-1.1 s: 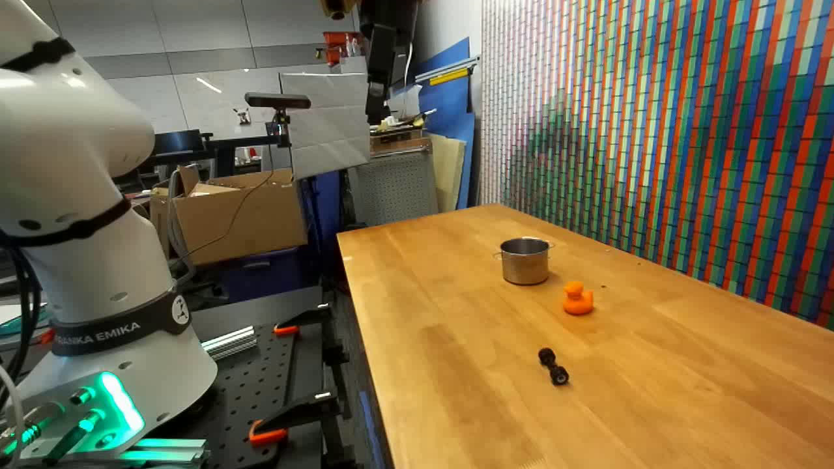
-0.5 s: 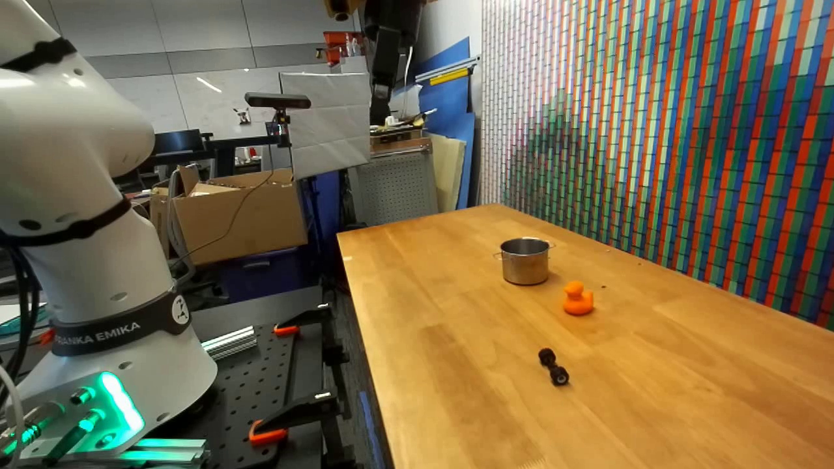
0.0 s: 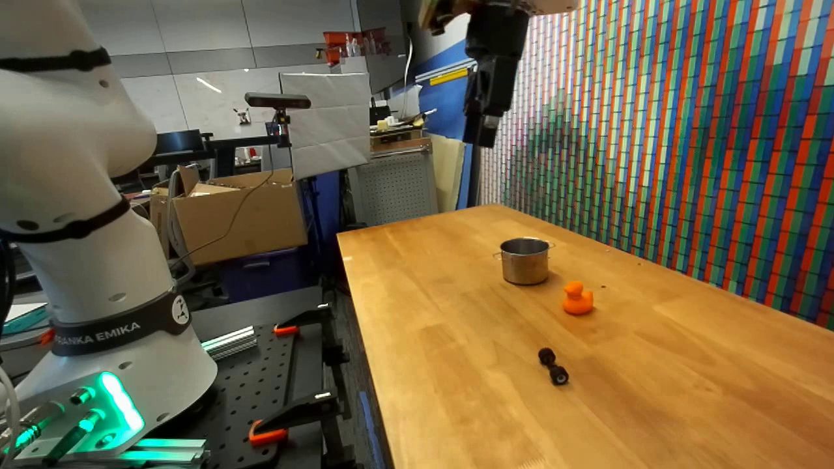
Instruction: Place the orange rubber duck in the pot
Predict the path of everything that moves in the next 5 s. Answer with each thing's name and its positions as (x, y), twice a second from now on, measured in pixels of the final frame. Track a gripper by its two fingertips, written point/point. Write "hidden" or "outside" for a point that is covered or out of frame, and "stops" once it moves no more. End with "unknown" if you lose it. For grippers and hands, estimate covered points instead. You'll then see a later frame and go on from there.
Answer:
orange rubber duck: (577, 300) (577, 300) (577, 300) (577, 300) (577, 300) (578, 300) (575, 299) (556, 257) (532, 229) (510, 222) hidden
gripper: (486, 147)/(471, 144) (562, 207)/(533, 195) (586, 268)/(553, 251) (593, 291)/(558, 273) (578, 315)/(547, 294) (587, 320)/(560, 302) (588, 318)/(573, 308) (562, 276)/(550, 267) (539, 231)/(529, 223) (515, 234)/(508, 226) (517, 237)/(504, 222)

